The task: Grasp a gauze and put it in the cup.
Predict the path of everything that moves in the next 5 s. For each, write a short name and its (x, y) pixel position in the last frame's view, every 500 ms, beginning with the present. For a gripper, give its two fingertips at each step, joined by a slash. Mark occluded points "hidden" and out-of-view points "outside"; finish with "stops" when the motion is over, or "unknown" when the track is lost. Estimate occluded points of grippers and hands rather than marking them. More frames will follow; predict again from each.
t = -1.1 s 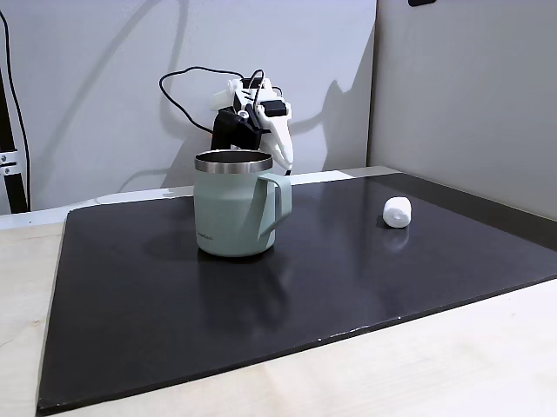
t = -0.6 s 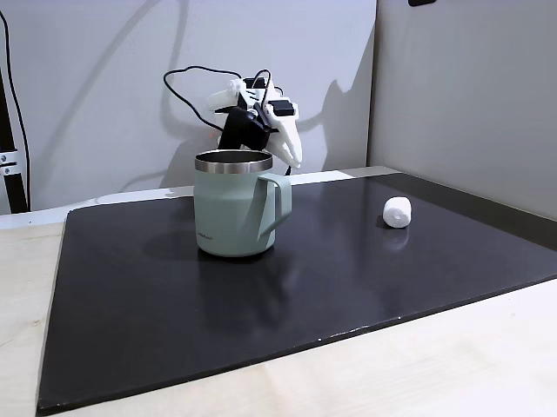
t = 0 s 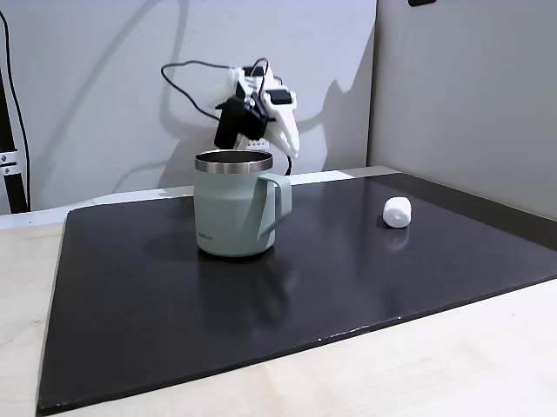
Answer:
white gauze roll: (397, 212) (397, 212) (397, 212) (397, 212) (397, 212) (393, 211) (389, 199) (389, 145) (315, 89) (257, 95) (208, 116)
white robot gripper: (292, 157)/(297, 157) (313, 158)/(333, 156) (335, 159)/(369, 155) (357, 160)/(405, 155) (369, 195)/(414, 196) (375, 211)/(411, 213) (377, 203)/(403, 202) (376, 149)/(406, 146) (322, 100)/(335, 100) (270, 108)/(275, 108) (220, 129)/(223, 129)

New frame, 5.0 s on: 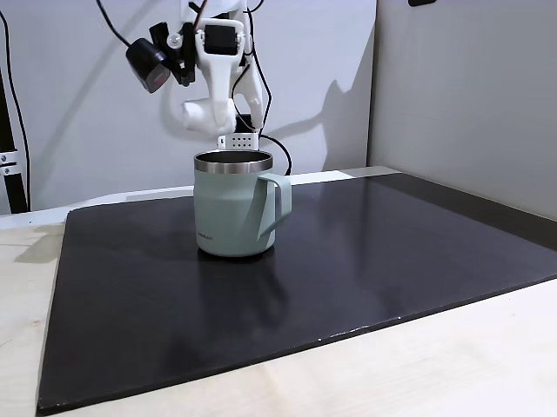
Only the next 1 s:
white gauze roll: (208, 116) (230, 128) hidden
white robot gripper: (220, 129)/(223, 129) (241, 140)/(246, 140) (238, 140)/(250, 132)

